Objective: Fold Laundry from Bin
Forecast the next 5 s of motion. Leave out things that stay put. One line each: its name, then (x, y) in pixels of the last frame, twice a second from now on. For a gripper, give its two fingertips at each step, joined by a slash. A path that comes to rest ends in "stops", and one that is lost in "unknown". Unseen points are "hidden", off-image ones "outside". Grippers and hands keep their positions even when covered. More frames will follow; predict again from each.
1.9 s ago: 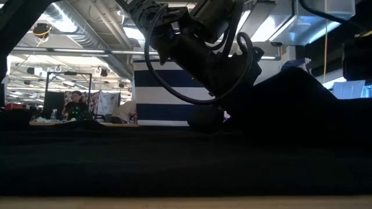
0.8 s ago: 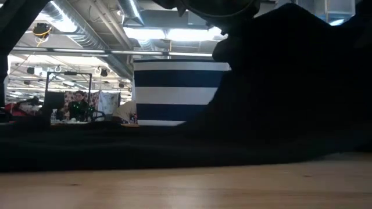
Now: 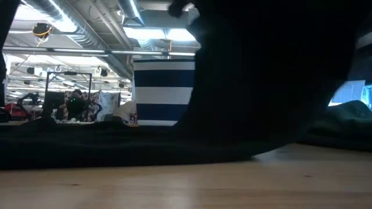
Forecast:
black garment: (195, 110) (177, 107) (160, 107) (147, 113) (136, 117) (130, 119) (134, 119) (135, 121) (139, 123) (149, 127) (164, 131)
robot's left gripper: (219, 9)/(219, 9) (184, 6)/(184, 6) (146, 21)/(146, 21) (120, 50)/(120, 50) (91, 83)/(91, 83) (58, 96)/(53, 96) (47, 98)/(36, 98) (58, 96)/(46, 97) (67, 93)/(56, 95) (66, 96)/(54, 97) (41, 115)/(26, 117)
robot's right gripper: outside outside outside outside outside outside outside outside outside/(163, 6) (235, 47)/(233, 84) (266, 135)/(267, 137)

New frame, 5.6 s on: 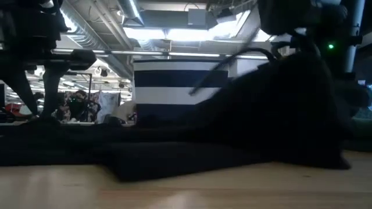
black garment: (183, 136) (176, 140) (170, 144) (163, 148) (160, 156) (160, 156) (160, 157) (181, 160) (186, 161) stops
robot's left gripper: (51, 112)/(37, 114) (70, 99)/(57, 102) (74, 125)/(64, 128) (57, 138)/(41, 140) (98, 90)/(84, 91) (103, 111)/(95, 113) (99, 134)/(91, 136) (99, 136)/(91, 138) (122, 122)/(115, 126) (141, 114)/(124, 124) (153, 116)/(137, 129)
robot's right gripper: (312, 142)/(309, 128) (296, 92)/(300, 84) (228, 34)/(237, 60) (265, 128)/(270, 126) (276, 106)/(279, 101) (247, 51)/(253, 70) (307, 153)/(305, 148) (303, 153)/(300, 141) (325, 132)/(315, 128) (324, 106)/(315, 106) (280, 70)/(280, 76)

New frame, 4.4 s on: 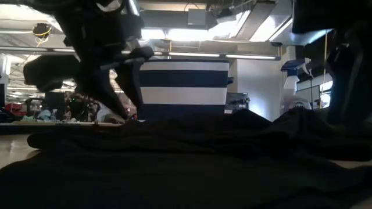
black garment: (186, 161) (186, 161) (186, 161) (186, 161) (186, 161) (182, 161) (178, 161) stops
robot's left gripper: (141, 108)/(126, 116) (152, 117)/(135, 130) (155, 115)/(138, 128) (157, 115)/(139, 128) (158, 114)/(141, 127) (159, 131)/(141, 146) (156, 130)/(143, 142) (163, 122)/(150, 133) (161, 124)/(147, 134) (159, 126)/(151, 132) (154, 131)/(153, 131)
robot's right gripper: (338, 112)/(325, 113) (289, 88)/(288, 91) (272, 42)/(272, 63) (249, 66)/(250, 84) (245, 107)/(244, 116) (240, 108)/(240, 117) (241, 109)/(241, 117) (240, 108)/(241, 117) (240, 108)/(241, 117) (240, 108)/(241, 117) (242, 112)/(242, 116)

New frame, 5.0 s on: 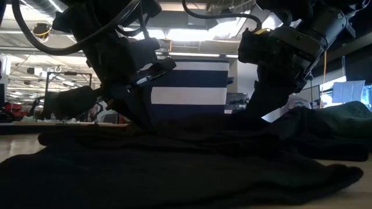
black garment: (178, 161) (178, 156) (180, 135) (187, 118) (176, 114) (164, 112) (151, 110) (145, 123) (139, 135) (134, 148) (134, 148)
robot's left gripper: (154, 131)/(153, 131) (151, 132)/(151, 132) (139, 114)/(139, 114) (140, 99)/(140, 99) (120, 90)/(120, 90) (103, 93)/(103, 93) (99, 82)/(99, 82) (85, 82)/(84, 82) (88, 81)/(82, 82) (93, 92)/(86, 95) (101, 103)/(94, 106)
robot's right gripper: (242, 112)/(242, 116) (234, 103)/(234, 103) (218, 43)/(218, 43) outside outside outside outside outside outside (193, 49)/(199, 65) (223, 100)/(230, 106)

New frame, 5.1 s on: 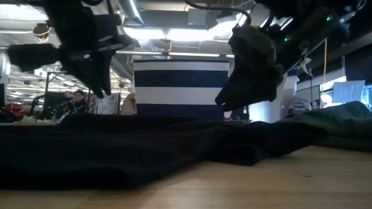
robot's left gripper: (108, 95)/(103, 98) (120, 115)/(117, 117) (120, 120)/(118, 121) (120, 129)/(118, 131) (138, 94)/(138, 96) (86, 83)/(79, 84) (8, 112)/outside outside outside outside (94, 82)/(70, 86)
robot's right gripper: (215, 96)/(222, 103) (217, 104)/(223, 108) (234, 125)/(239, 129) (244, 138)/(249, 142) (242, 98)/(246, 105) (257, 87)/(261, 91) (273, 106)/(277, 105) (286, 130)/(288, 127) (277, 126)/(281, 121) (270, 129)/(275, 127) (261, 123)/(267, 122)

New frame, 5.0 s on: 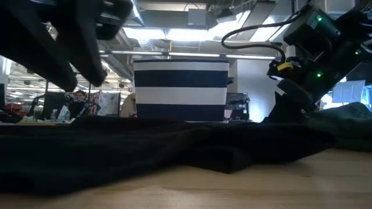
black garment: (128, 148) (123, 147) (117, 145) (113, 143) (113, 143) (113, 143) (113, 142) (113, 142) (114, 141) (116, 136) (114, 132)
robot's left gripper: (94, 82)/(70, 86) (43, 149)/(4, 162) (4, 140)/outside (86, 88)/(52, 102) (144, 97)/(109, 115) (144, 128)/(111, 153) (151, 120)/(123, 142) (145, 117)/(116, 137) (127, 130)/(122, 133) (97, 135)/(97, 135) (84, 113)/(84, 113)
robot's right gripper: (261, 123)/(267, 122) (263, 124)/(268, 125) (271, 119)/(274, 124) (270, 130)/(274, 133) (265, 130)/(270, 132) (264, 128)/(269, 131) (264, 128)/(269, 131) (264, 128)/(269, 131) (261, 125)/(266, 126) (264, 126)/(264, 126) (267, 130)/(267, 130)

